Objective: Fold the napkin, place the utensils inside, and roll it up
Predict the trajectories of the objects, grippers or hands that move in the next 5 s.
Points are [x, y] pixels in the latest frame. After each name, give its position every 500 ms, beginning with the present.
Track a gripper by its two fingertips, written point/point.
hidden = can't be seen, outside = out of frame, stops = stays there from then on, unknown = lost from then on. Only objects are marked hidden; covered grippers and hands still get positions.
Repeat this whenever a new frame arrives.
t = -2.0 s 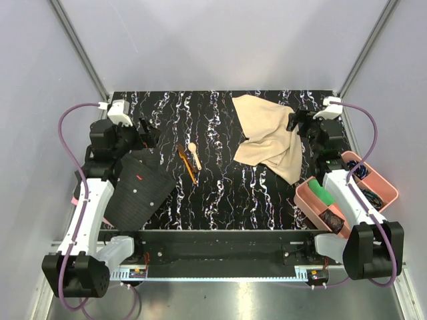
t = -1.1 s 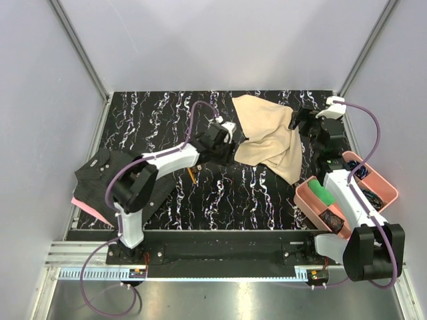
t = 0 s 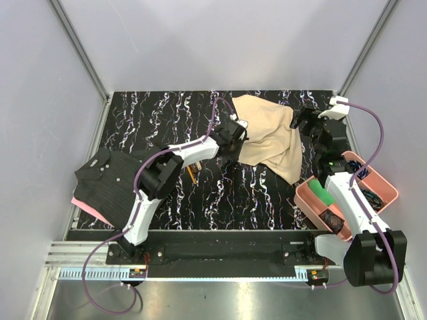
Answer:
beige cloth napkin: [270, 137] [270, 137] [251, 140] [248, 139] [247, 139] [243, 136] [237, 133] stops
robot's left gripper: [232, 156]/[236, 158] [235, 156]/[235, 156] [200, 155]/[200, 155] [197, 146]/[197, 146] [195, 143]/[195, 143] [187, 136]/[187, 136] [181, 134]/[181, 134] stops
robot's right gripper: [295, 111]/[317, 116] [295, 111]/[316, 116] [264, 120]/[281, 123] [252, 157]/[271, 158] [261, 181]/[279, 183] [271, 170]/[271, 170] [264, 130]/[281, 131] [260, 147]/[274, 149] [247, 138]/[259, 140] [257, 131]/[268, 135] [258, 133]/[265, 135]

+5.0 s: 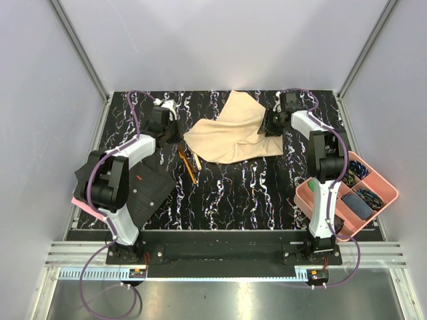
beige cloth napkin: [235, 132] [235, 132] [234, 119] [240, 119] [243, 116] [243, 88] [241, 105] [247, 126] [273, 130] [287, 132] [283, 134]
robot's left gripper: [182, 136]/[182, 136] [183, 137]/[183, 137] [179, 119]/[179, 119] [159, 87]/[159, 87] [171, 72]/[171, 72] [172, 54]/[172, 54] [149, 53]/[149, 53] [178, 45]/[180, 45] [181, 99]/[193, 93] [175, 104]/[188, 98] [162, 116]/[179, 111]
robot's right gripper: [258, 133]/[265, 135] [262, 136]/[262, 136] [279, 103]/[279, 103] [315, 85]/[315, 85] [306, 72]/[306, 72] [315, 56]/[315, 56] [331, 57]/[331, 57] [312, 68]/[312, 68] [292, 96]/[307, 103] [264, 123]/[279, 129] [239, 143]/[254, 148]

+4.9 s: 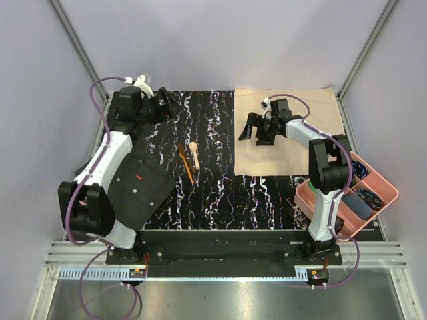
beige cloth napkin: [287, 132] [275, 138] [271, 139] [270, 140] [268, 140] [267, 140] [265, 141] [261, 144] [259, 145] [259, 145] [254, 143]
robot's left gripper: [167, 114]/[182, 108] [153, 126]/[173, 123] [148, 127]/[169, 125] stops
robot's right gripper: [240, 139]/[255, 144] [222, 150]/[237, 153] [210, 153]/[225, 153] [199, 173]/[210, 167] [198, 179]/[205, 174] [200, 177]/[201, 175] [197, 178]/[197, 178] [195, 174]/[195, 174] [229, 150]/[229, 150] [240, 161]/[251, 158] [227, 153]/[241, 151]

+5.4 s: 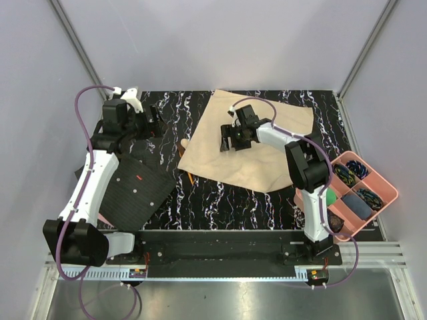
robot's right gripper: [221, 150]/[235, 149] [259, 158]/[278, 158] [277, 175]/[296, 178] [274, 173]/[294, 175] [277, 176]/[286, 176] [279, 179]/[281, 179] [278, 178]/[278, 178] [275, 177]/[279, 178] [279, 178]/[279, 178] [279, 168]/[279, 168] [269, 142]/[269, 142]

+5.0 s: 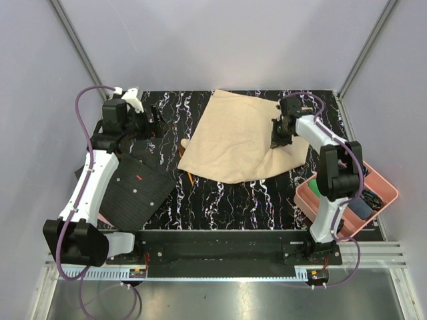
beige cloth napkin: [246, 138] [240, 132] [236, 127] [235, 125] [234, 123] [234, 122] [234, 122] [234, 123] [236, 126] [239, 135] [242, 144]
robot's right gripper: [272, 147]/[272, 147] [241, 117]/[241, 117] [226, 100]/[226, 100] [221, 91]/[221, 91] [222, 84]/[222, 84] [222, 85]/[222, 85] [215, 85]/[226, 89] [216, 100]/[227, 104] [223, 109]/[232, 116] [226, 119]/[235, 127] [227, 131]/[236, 138]

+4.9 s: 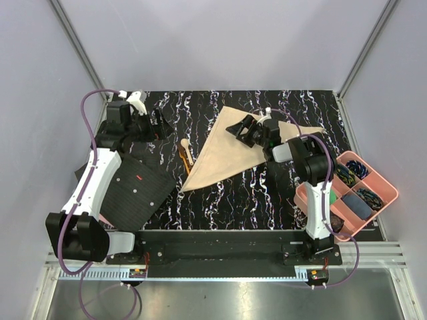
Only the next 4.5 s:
beige cloth napkin: [242, 143] [243, 147] [244, 154] [246, 161] stops
robot's right gripper: [227, 129]/[237, 137] [227, 132]/[239, 138] [224, 131]/[236, 137] [226, 144]/[238, 150] [221, 137]/[232, 140] [218, 139]/[225, 139] [221, 140]/[226, 139] [216, 142]/[222, 141] [220, 142]/[221, 142] [220, 137]/[221, 137]

